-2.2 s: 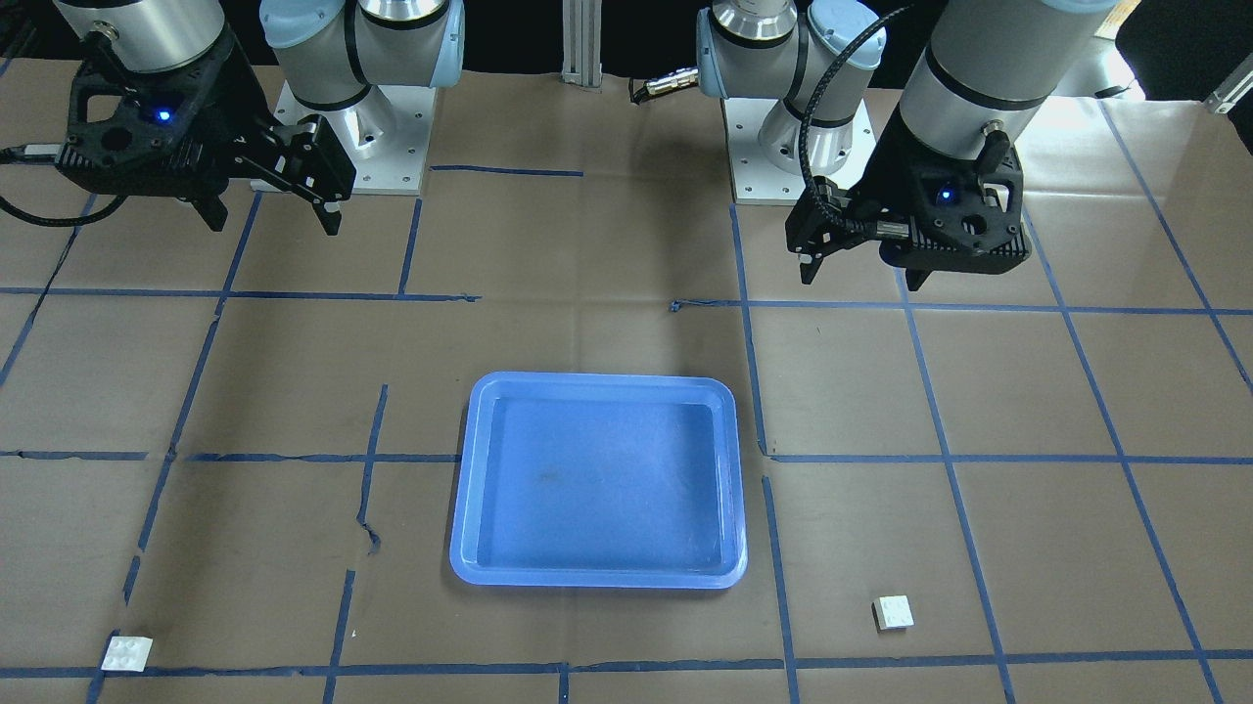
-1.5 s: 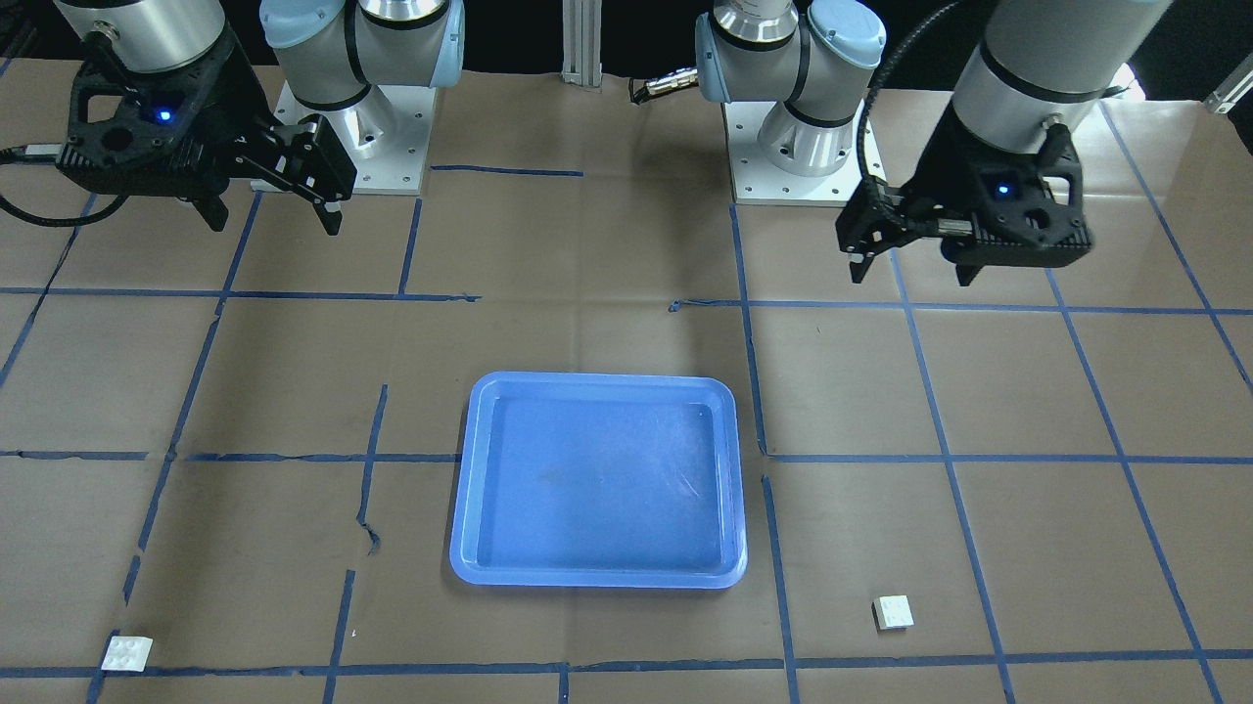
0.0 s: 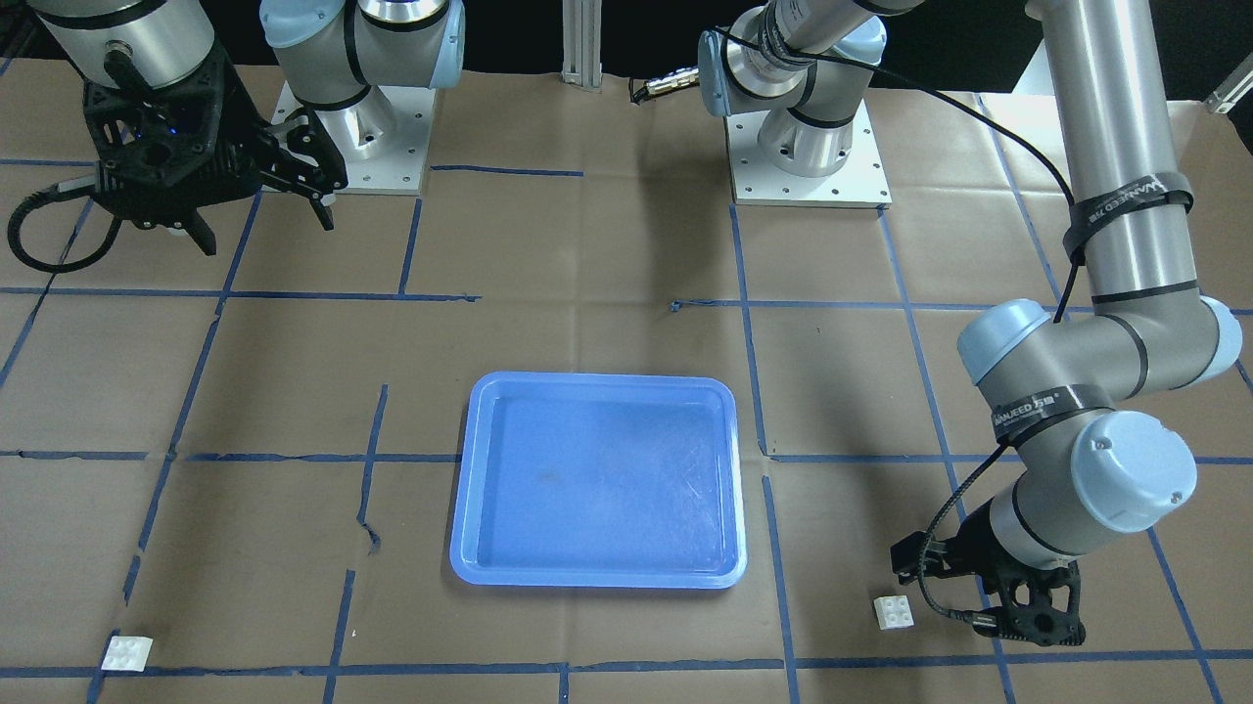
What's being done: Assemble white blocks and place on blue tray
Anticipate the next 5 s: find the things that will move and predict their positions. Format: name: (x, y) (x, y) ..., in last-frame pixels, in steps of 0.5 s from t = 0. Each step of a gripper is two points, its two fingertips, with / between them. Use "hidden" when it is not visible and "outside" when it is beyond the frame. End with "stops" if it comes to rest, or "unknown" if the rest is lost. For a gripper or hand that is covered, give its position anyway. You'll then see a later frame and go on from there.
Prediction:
white block: (893, 612) (894, 614) (896, 615) (864, 599) (755, 541) (646, 484) (632, 470) (622, 458) stops
white block: (127, 653) (127, 653) (127, 653) (127, 653) (127, 653) (127, 653) (127, 653) (127, 653) (116, 655) (98, 657) (178, 597)
robot's left gripper: (980, 586)/(902, 577) (946, 616)/(871, 605) (922, 616)/(867, 606) (899, 609)/(870, 604) (794, 558)/(765, 546) (662, 497)/(644, 475) (626, 463)/(620, 438) (622, 467)/(618, 443) (624, 470)/(619, 436) (640, 485)/(630, 428) (714, 434)/(693, 373)
robot's right gripper: (324, 225)/(218, 250) (261, 238)/(175, 305) (152, 311)/(104, 399) (82, 420)/(50, 515) (108, 507)/(81, 599) (123, 581)/(97, 671) (128, 616)/outside (134, 620)/(113, 700) (134, 644)/(125, 678) (111, 642)/(101, 678) (141, 607)/(133, 644)

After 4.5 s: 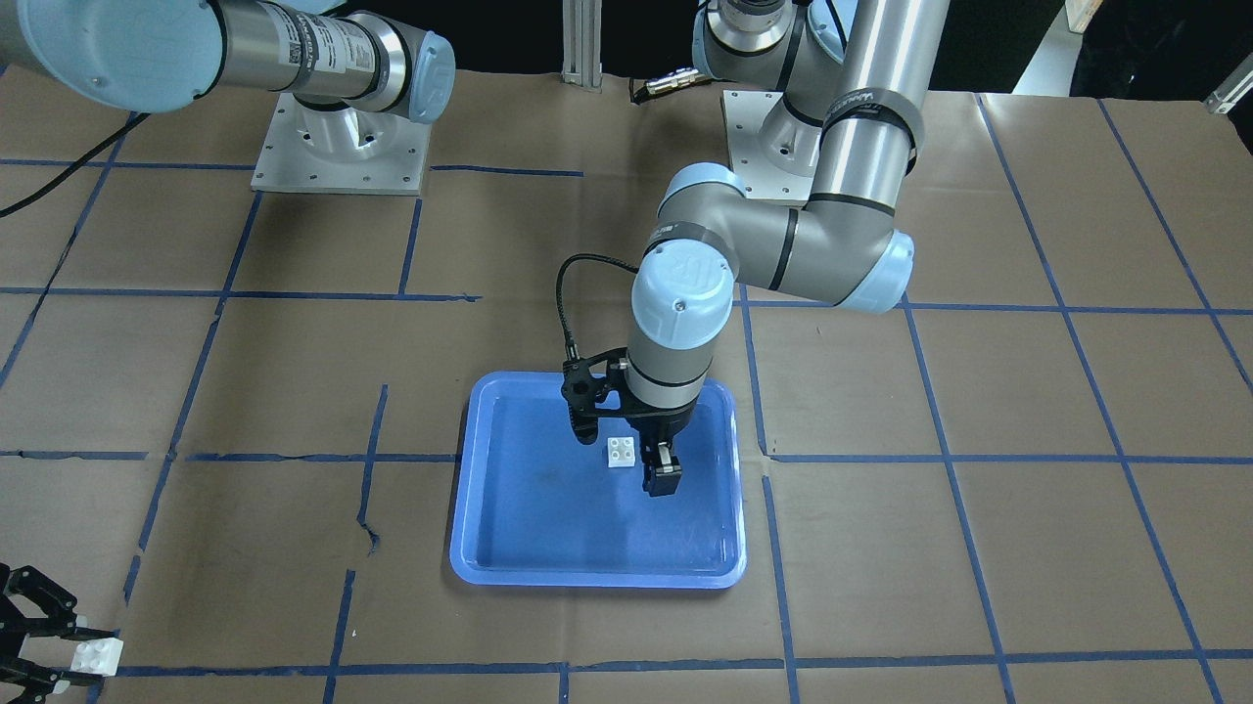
white block: (96, 657) (187, 591) (293, 531) (434, 486) (504, 469) (572, 453) (580, 459) (584, 460) (588, 457) stops
robot's left gripper: (645, 483)/(634, 426) (722, 425)/(700, 364) (782, 331)/(741, 269) (817, 296)/(734, 259) (852, 280)/(759, 276) (883, 281)/(787, 280) (921, 297)/(830, 301) (912, 266)/(823, 270) (913, 258)/(824, 261) (914, 269)/(826, 273) (916, 268)/(828, 273)
robot's right gripper: (109, 641)/(98, 677) (153, 599)/(145, 635) (298, 511)/(296, 544) (440, 473)/(439, 504) (556, 451)/(555, 478) (579, 440)/(578, 465) (583, 449)/(582, 473) (594, 446)/(593, 471) (596, 445)/(595, 469) stops

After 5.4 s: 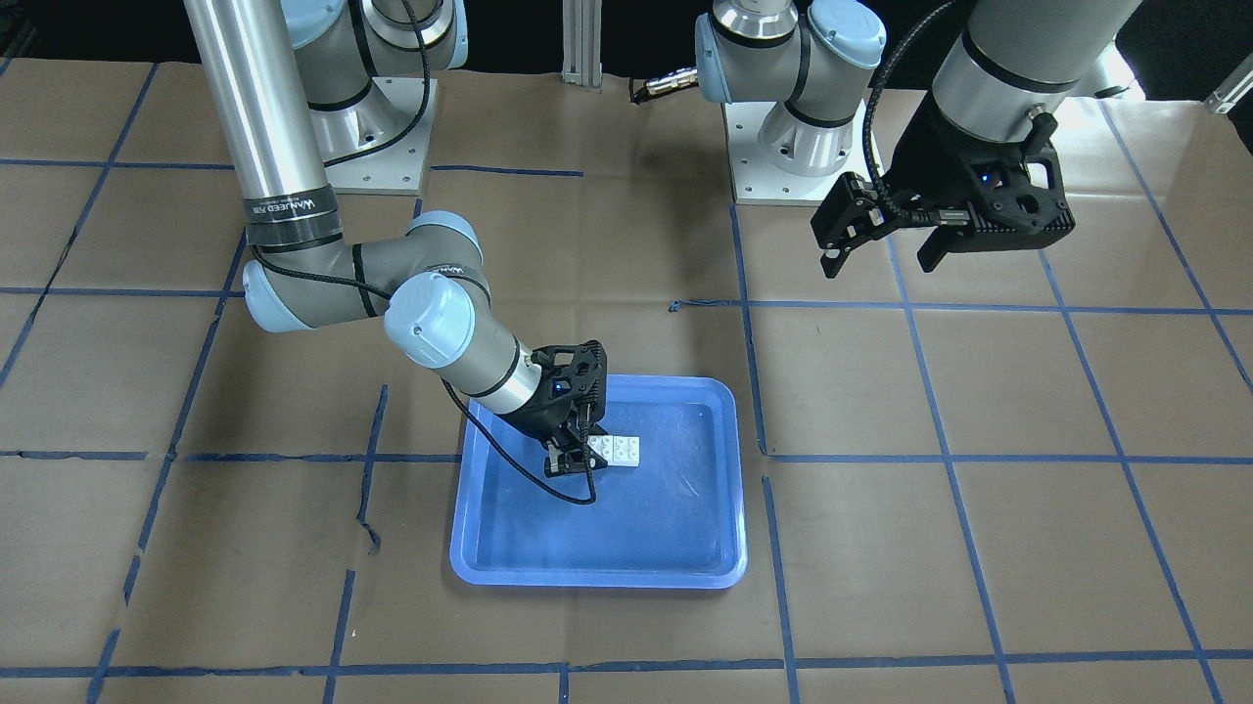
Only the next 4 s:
robot's right gripper: (603, 438)/(602, 463) (603, 438)/(602, 462) (603, 438)/(602, 462) (604, 437)/(602, 463) (603, 437)/(602, 463) (604, 427)/(600, 475) (587, 418)/(571, 486) (508, 410)/(460, 482) (415, 373)/(326, 416)

